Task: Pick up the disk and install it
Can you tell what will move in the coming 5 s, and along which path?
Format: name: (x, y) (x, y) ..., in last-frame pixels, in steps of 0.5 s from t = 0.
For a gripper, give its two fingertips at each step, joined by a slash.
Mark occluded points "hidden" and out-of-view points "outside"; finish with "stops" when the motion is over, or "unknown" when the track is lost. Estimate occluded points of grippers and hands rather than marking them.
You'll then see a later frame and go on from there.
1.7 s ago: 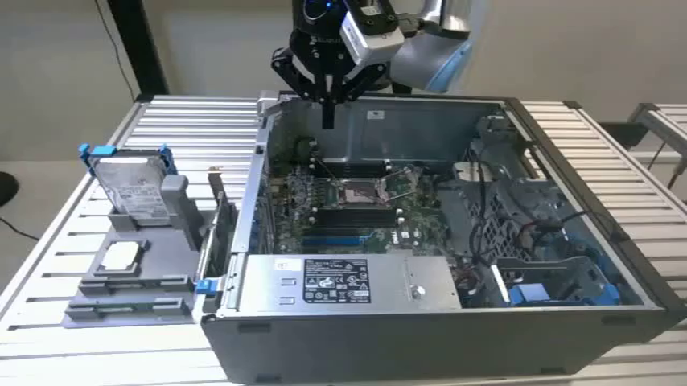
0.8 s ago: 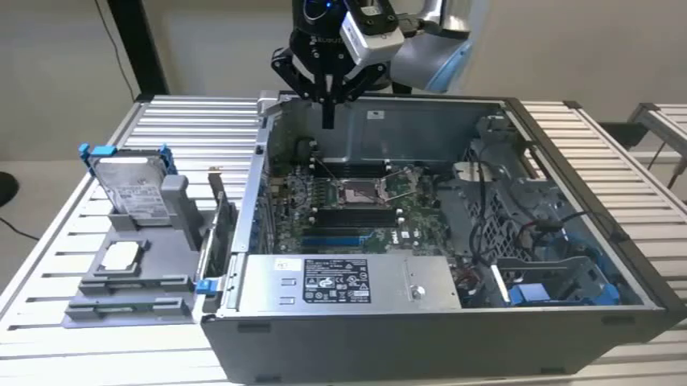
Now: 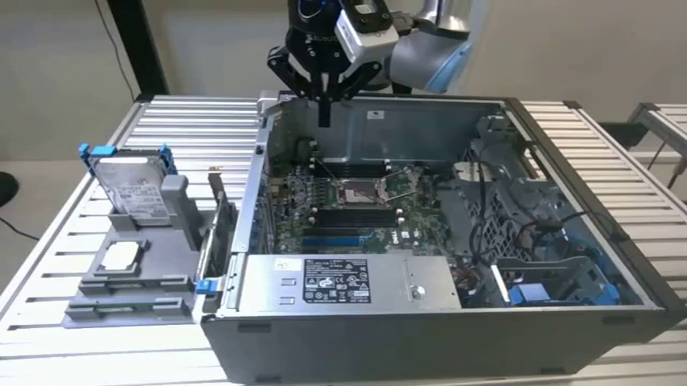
gripper: (326, 122)/(326, 122) (317, 118)/(317, 118) (305, 115)/(305, 115) (292, 112)/(292, 112) (281, 109)/(281, 109) (270, 108)/(270, 108) (257, 107)/(257, 107) (243, 106)/(243, 106) (232, 106)/(232, 106) (218, 106)/(218, 106) (200, 106)/(200, 106)

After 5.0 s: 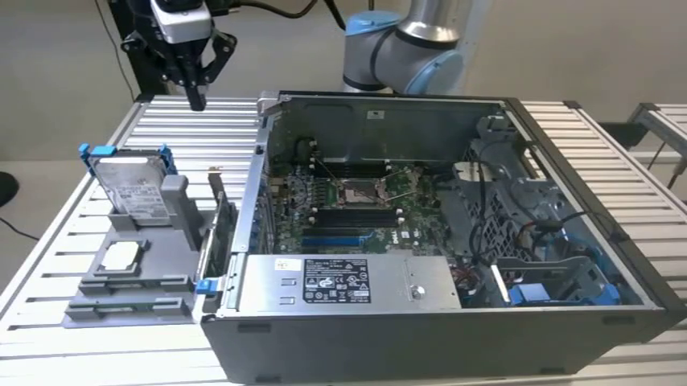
gripper: (200, 106)/(200, 106) (182, 106)/(182, 106) (164, 106)/(164, 106) (146, 106)/(146, 106) (127, 106)/(127, 106) (108, 107)/(108, 107) (96, 110)/(96, 110) (91, 111)/(91, 111) (84, 112)/(84, 112) stops

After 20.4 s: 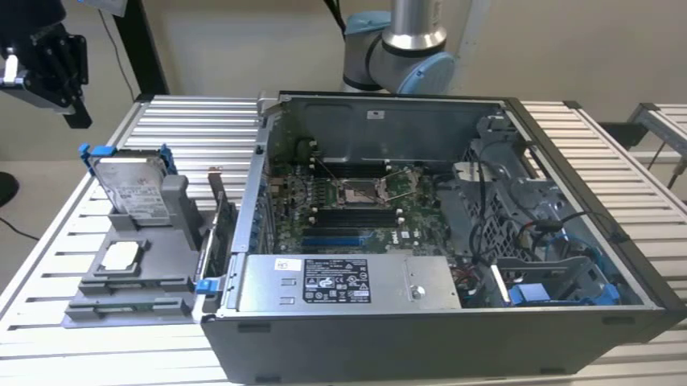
gripper: (80, 124)/(80, 124) (80, 124)/(80, 124) (80, 124)/(80, 124) (80, 125)/(80, 125) (91, 98)/(58, 136) (93, 103)/(61, 141) (96, 109)/(65, 147) (99, 114)/(70, 152) (102, 120)/(73, 158) (104, 125)/(77, 164) (106, 131)/(81, 169)

